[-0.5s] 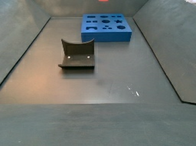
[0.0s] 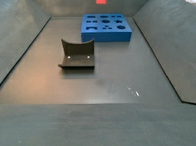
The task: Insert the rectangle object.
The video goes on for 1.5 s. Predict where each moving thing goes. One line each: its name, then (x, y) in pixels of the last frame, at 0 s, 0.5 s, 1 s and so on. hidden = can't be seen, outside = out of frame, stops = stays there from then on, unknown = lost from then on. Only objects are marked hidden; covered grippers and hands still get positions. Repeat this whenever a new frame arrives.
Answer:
red rectangular peg: (101, 2) (96, 3) (92, 5) (91, 7)

